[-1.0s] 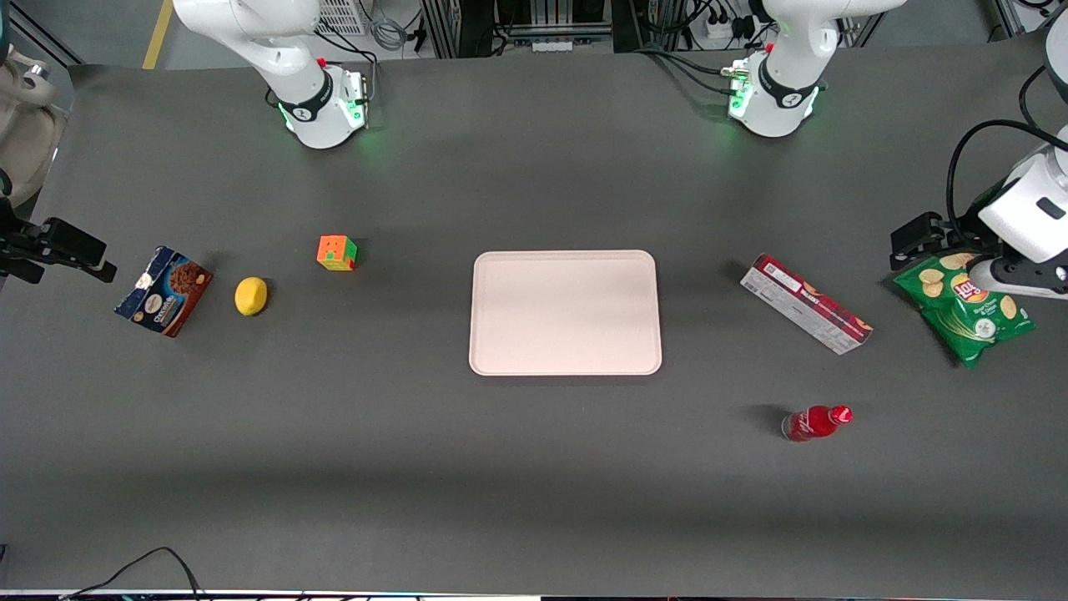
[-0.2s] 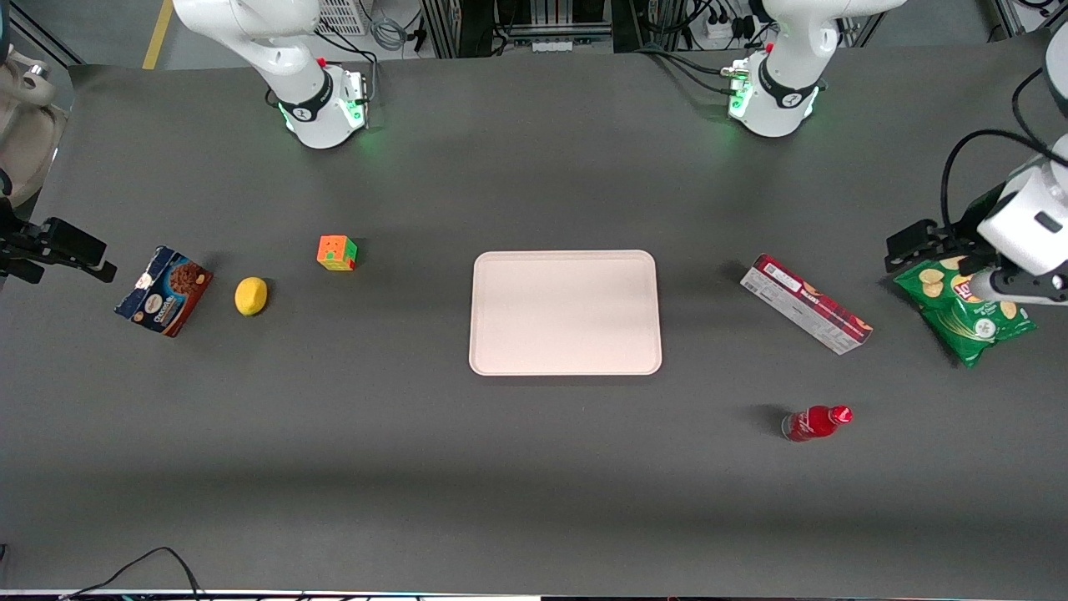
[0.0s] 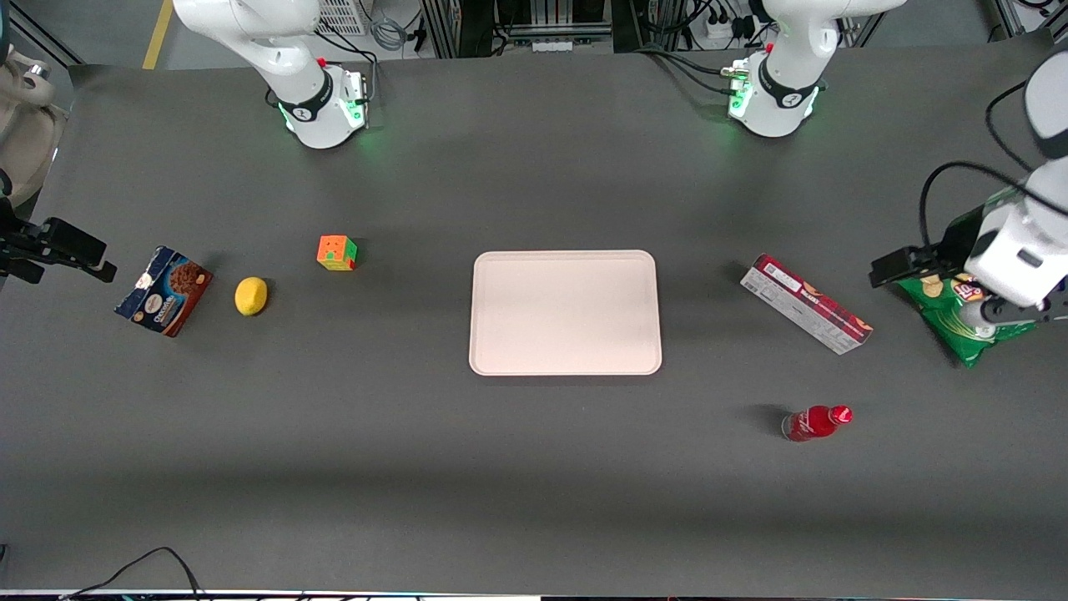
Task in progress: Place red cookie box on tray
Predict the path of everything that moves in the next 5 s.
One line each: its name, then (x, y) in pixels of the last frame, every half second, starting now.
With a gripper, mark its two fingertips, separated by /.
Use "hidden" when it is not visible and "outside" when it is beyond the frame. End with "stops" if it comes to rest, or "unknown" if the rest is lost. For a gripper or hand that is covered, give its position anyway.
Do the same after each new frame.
red cookie box: (806, 304) (806, 304) (806, 304) (806, 304) (806, 304) (807, 304) (806, 300) (831, 298) (794, 279) (695, 277) (642, 296)
gripper: (875, 280)/(936, 274) (843, 310)/(889, 287) (814, 310)/(850, 284) (799, 311)/(832, 286) (797, 318)/(828, 293) (799, 313)/(816, 300) (797, 307)/(808, 299) (828, 303)/(843, 300) (782, 278)/(801, 280) (684, 277)/(701, 278) (631, 297)/(646, 297)

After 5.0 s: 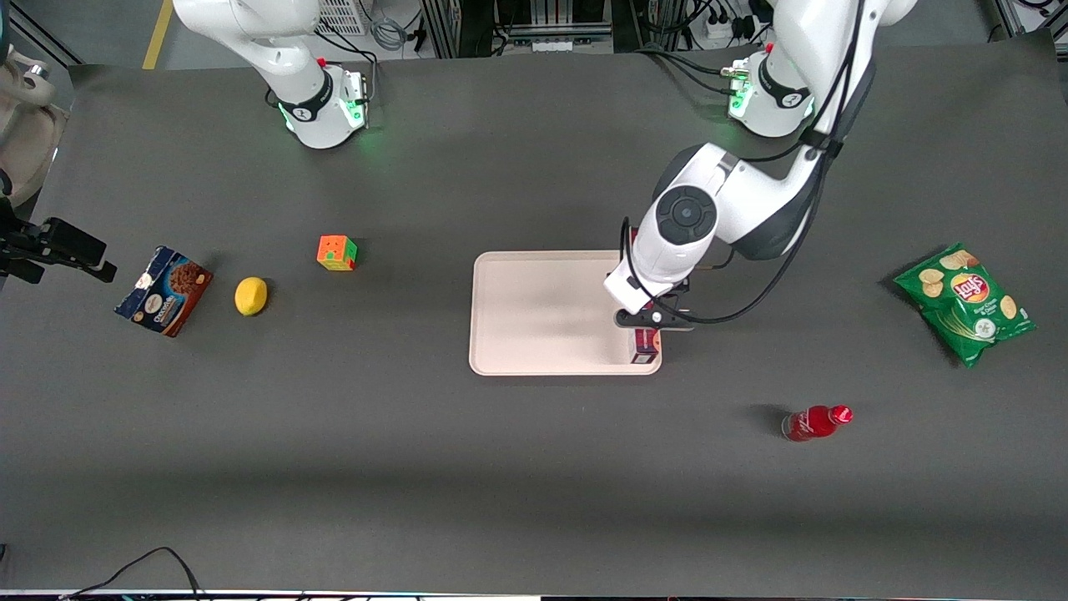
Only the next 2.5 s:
gripper: (632, 296)/(648, 296) (624, 295)/(638, 295) (624, 302)/(639, 302) (610, 305)/(653, 303) (634, 313)/(683, 307) (769, 290)/(827, 287)

